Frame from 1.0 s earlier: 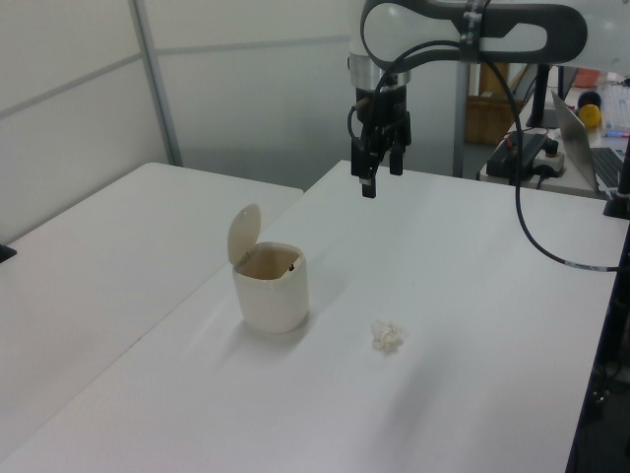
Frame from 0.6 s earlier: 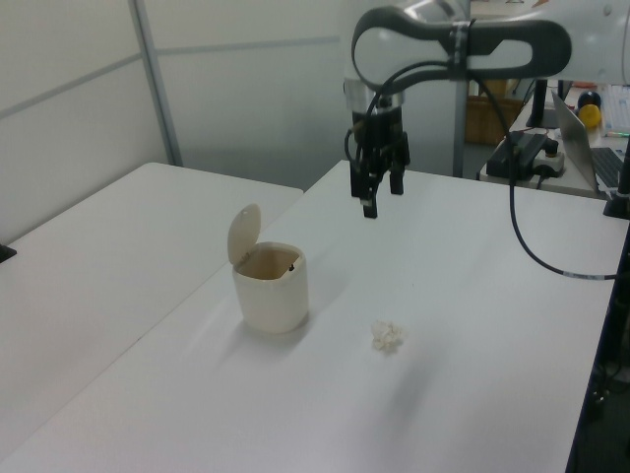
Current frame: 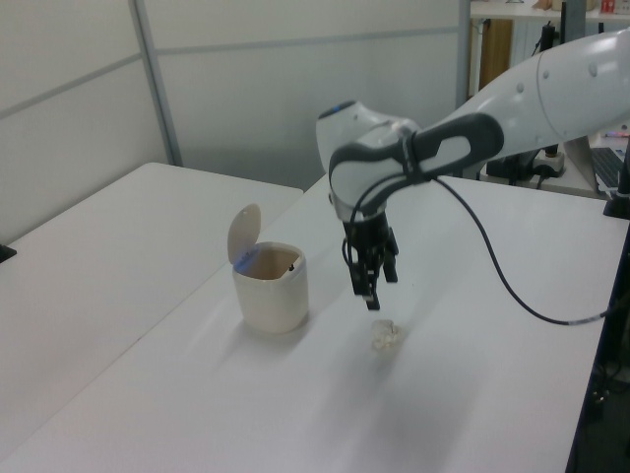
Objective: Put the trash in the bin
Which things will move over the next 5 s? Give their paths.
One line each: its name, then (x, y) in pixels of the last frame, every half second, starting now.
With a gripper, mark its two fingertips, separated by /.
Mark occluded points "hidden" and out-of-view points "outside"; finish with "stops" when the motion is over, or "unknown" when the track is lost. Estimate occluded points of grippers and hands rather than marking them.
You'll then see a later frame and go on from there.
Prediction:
crumpled white paper ball: (387, 336) (386, 340) (382, 340) (337, 264) (282, 247) hidden hidden hidden hidden hidden hidden
gripper: (392, 278)/(374, 303) (386, 327)/(375, 354) (385, 335)/(380, 348) (346, 264)/(339, 277) (282, 234)/(275, 245) (272, 244)/(260, 264) (310, 230)/(293, 258) (366, 190)/(347, 217) (382, 189)/(361, 215) (386, 181)/(364, 206) (387, 177)/(365, 202)

